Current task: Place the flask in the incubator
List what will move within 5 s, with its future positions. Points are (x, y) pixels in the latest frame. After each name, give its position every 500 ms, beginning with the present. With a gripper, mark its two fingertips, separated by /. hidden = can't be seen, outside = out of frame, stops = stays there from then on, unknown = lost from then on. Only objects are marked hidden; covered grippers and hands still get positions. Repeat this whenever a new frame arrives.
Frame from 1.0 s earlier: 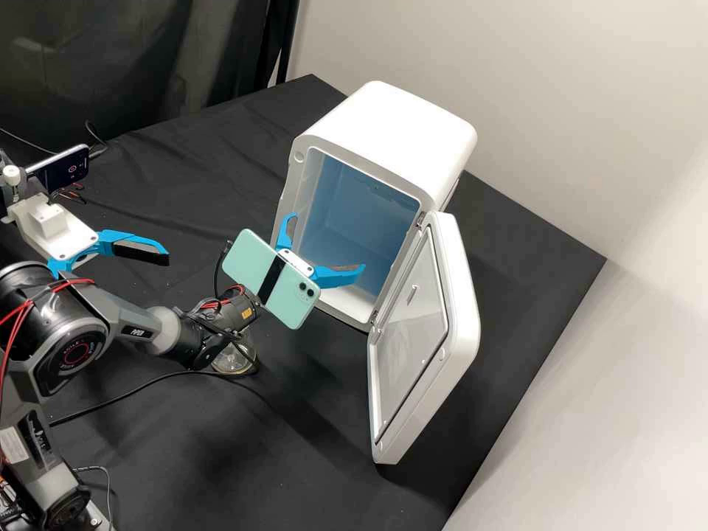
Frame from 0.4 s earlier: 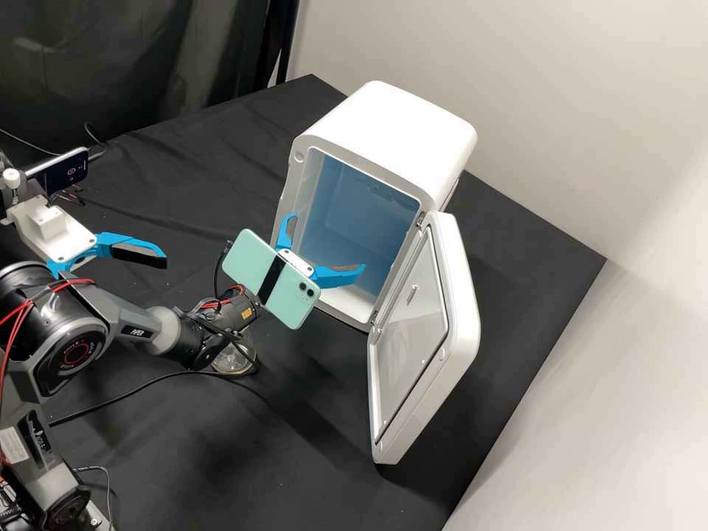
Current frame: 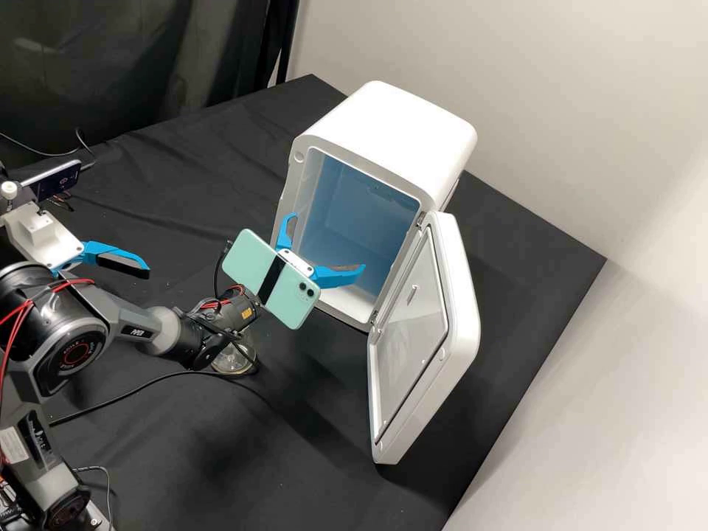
left gripper: (149, 272)/(64, 321) (155, 260)/(67, 309) (146, 255)/(59, 301) (135, 246)/(46, 291) (150, 237)/(64, 281) (158, 235)/(85, 283) (161, 235)/(93, 284) stops
right gripper: (297, 215)/(365, 265) (297, 215)/(365, 265) (297, 215)/(365, 265) (297, 215)/(365, 265) (297, 215)/(365, 265) (297, 215)/(365, 265) (298, 210)/(369, 262) (295, 191)/(374, 249) (268, 161)/(354, 218) (226, 138)/(319, 185) (199, 128)/(297, 168)

